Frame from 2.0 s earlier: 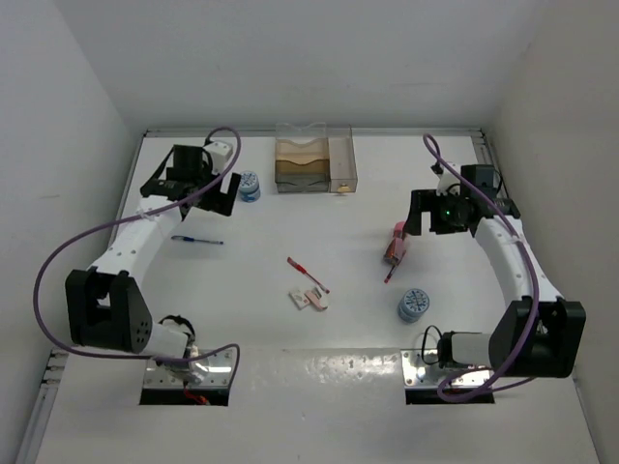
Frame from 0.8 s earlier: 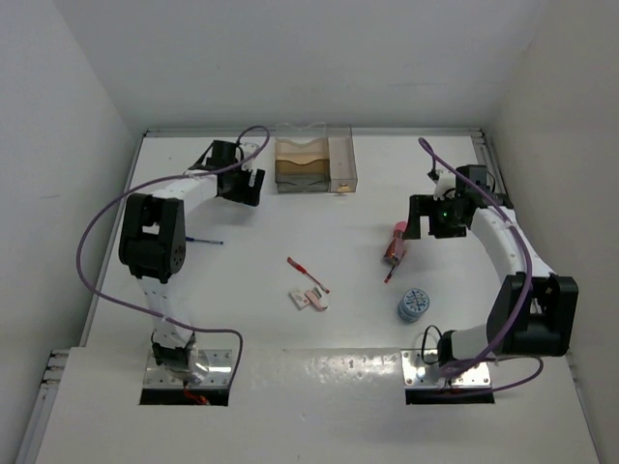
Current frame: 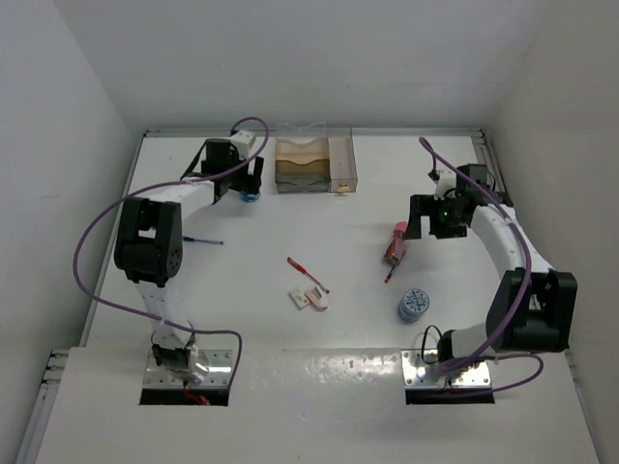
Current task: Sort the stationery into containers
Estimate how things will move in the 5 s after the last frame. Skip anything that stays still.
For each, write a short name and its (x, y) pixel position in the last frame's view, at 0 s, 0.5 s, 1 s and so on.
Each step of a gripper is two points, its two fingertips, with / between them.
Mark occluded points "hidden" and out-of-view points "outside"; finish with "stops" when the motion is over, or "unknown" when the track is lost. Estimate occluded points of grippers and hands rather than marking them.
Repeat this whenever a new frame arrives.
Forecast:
blue patterned jar: (249, 187) (249, 187) (249, 187) (258, 139) (288, 116) (289, 123) (288, 126) (288, 134) stops
robot's left gripper: (235, 175)/(260, 183) (236, 177)/(260, 185) (239, 175)/(258, 180) (243, 121)/(264, 127) (277, 109)/(296, 114) (278, 110)/(298, 114) (278, 114)/(297, 118) (276, 122)/(295, 126) (268, 104)/(296, 109) (223, 98)/(258, 107) (226, 154)/(257, 161)
robot's right gripper: (406, 237)/(437, 236) (407, 238)/(437, 237) (407, 237)/(437, 236) (407, 237)/(437, 236) (409, 239)/(440, 239) (411, 241)/(441, 240) (410, 243)/(441, 243) (410, 245)/(440, 246) (412, 245)/(442, 245) (415, 290)/(439, 273) (410, 317)/(432, 296)

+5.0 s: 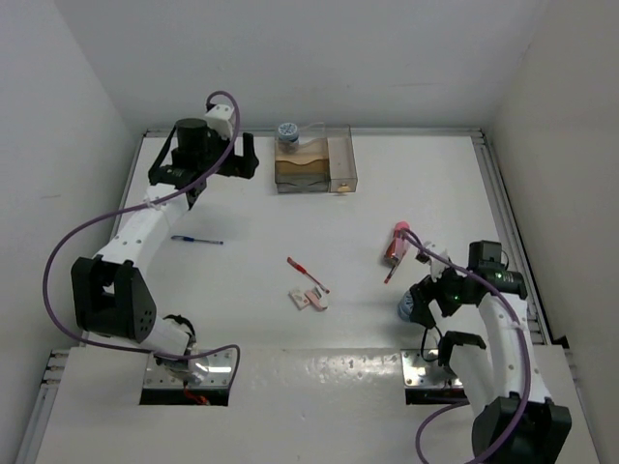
blue patterned jar: (413, 304) (413, 304) (415, 292) (421, 225) (406, 174) (380, 172) stops
robot's left gripper: (226, 153)/(257, 161) (224, 152)/(255, 158) (222, 152)/(253, 159) (224, 150)/(255, 158) (215, 154)/(246, 160) (214, 163)/(243, 167) (216, 165)/(245, 168) stops
robot's right gripper: (410, 318)/(431, 297) (406, 319)/(424, 295) (408, 306)/(423, 290) (416, 228)/(435, 217) (402, 169)/(421, 164) (375, 172)/(391, 166) (373, 176)/(395, 169) (375, 169)/(398, 163) (374, 163)/(397, 156) (372, 164)/(395, 157) (374, 166)/(391, 161)

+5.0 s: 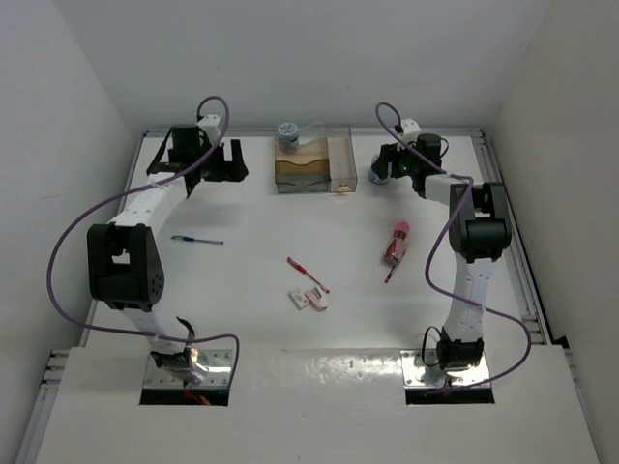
blue patterned jar: (379, 170) (378, 169) (377, 148) (354, 109) (324, 111) (317, 116) (314, 116) (313, 123) (312, 128) (312, 133) (312, 135)
robot's left gripper: (218, 169)/(247, 171) (219, 170)/(247, 172) (219, 171)/(247, 173) (216, 167)/(245, 169) (210, 165)/(237, 166) (202, 181)/(229, 179) (200, 182)/(227, 180) (201, 183)/(228, 181) (201, 184)/(228, 182) (201, 185)/(228, 183) (198, 172)/(226, 174)
robot's right gripper: (374, 166)/(391, 161) (374, 165)/(389, 161) (372, 147)/(389, 144) (350, 92)/(369, 88) (318, 113)/(335, 109) (308, 117)/(325, 111) (306, 117)/(323, 111) (306, 123)/(322, 117) (305, 125)/(322, 119) (305, 120)/(325, 113) (320, 95)/(340, 89)

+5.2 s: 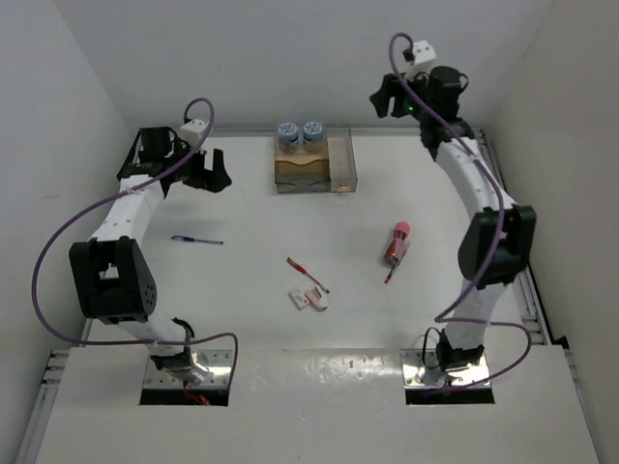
clear tube with pink cap: (397, 243) (397, 243) (396, 243) (391, 239) (374, 227) (354, 211) (336, 196) (332, 195) (332, 194) (326, 189) hidden
robot's left gripper: (206, 172)/(231, 181) (208, 179)/(235, 189) (203, 182)/(232, 191) (204, 183)/(233, 192) (212, 181)/(239, 191) (293, 203)/(305, 219) (317, 209)/(327, 221) (317, 200)/(332, 211) (319, 201)/(332, 211) (321, 199)/(331, 206) (276, 154)/(289, 165)
robot's right gripper: (371, 97)/(392, 91) (391, 226)/(416, 232) (389, 242)/(406, 249) (386, 236)/(397, 241) (372, 232)/(381, 240) (345, 210)/(354, 217) (330, 192)/(339, 198) (327, 194)/(336, 199) (325, 192)/(334, 198) (326, 189)/(337, 196) (381, 142)/(392, 159)

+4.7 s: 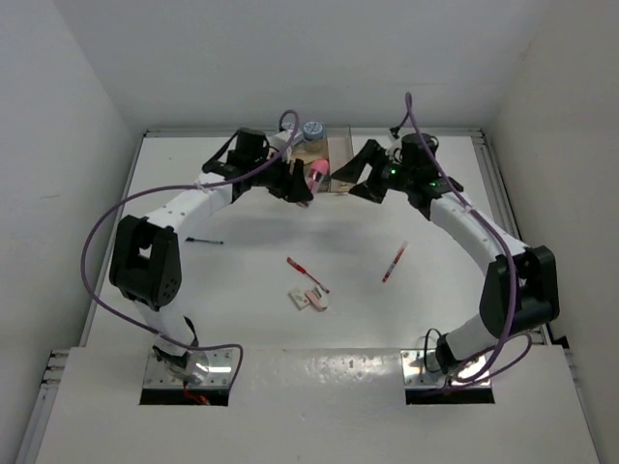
clear tube with pink cap: (312, 182) hidden (302, 135) (301, 143) (302, 151) (303, 156) stops
robot's left gripper: (301, 189)/(312, 196) (273, 140)/(283, 156) (288, 133)/(292, 150) (291, 140)/(292, 158) (289, 138)/(291, 158) (284, 116)/(293, 144) (276, 184)/(284, 207) (252, 221)/(271, 238) (237, 217)/(257, 228) stops
robot's right gripper: (334, 175)/(350, 189) (393, 140)/(403, 157) (388, 154)/(398, 171) (387, 159)/(397, 176) (386, 160)/(397, 177) (382, 167)/(393, 181) (364, 226)/(373, 225) (328, 287)/(336, 276) (319, 294)/(323, 284) stops

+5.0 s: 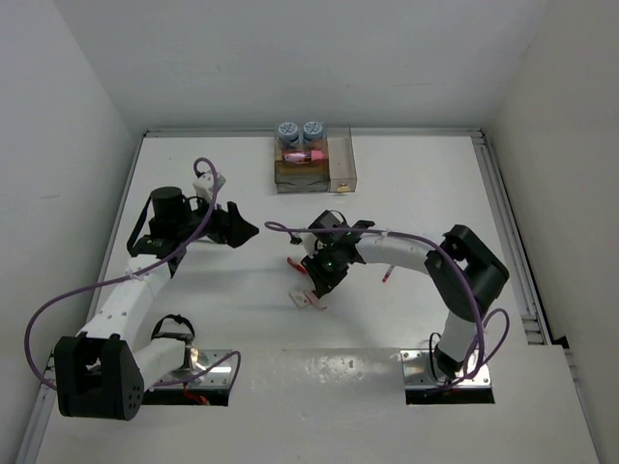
small pink stapler: (316, 299) (317, 299) (321, 246) (309, 198) (309, 191) (308, 190) (304, 176) (300, 160) (289, 157) (288, 165) hidden
robot's left gripper: (238, 219)/(258, 229) (238, 217)/(258, 228) (246, 215)/(263, 224) (277, 195)/(292, 203) (295, 185)/(309, 192) (303, 189)/(311, 193) (304, 187)/(312, 190) (299, 173)/(304, 175) (288, 154)/(292, 159) (289, 161)/(291, 168) (292, 167)/(292, 174)
robot's right gripper: (320, 293)/(325, 288) (319, 290)/(320, 289) (327, 253)/(328, 253) (317, 192)/(318, 192) (315, 185)/(315, 185) (314, 185)/(315, 185) (314, 184)/(314, 184) (316, 178)/(333, 181) (360, 180)/(377, 185) (363, 186)/(379, 191) (362, 189)/(378, 194)

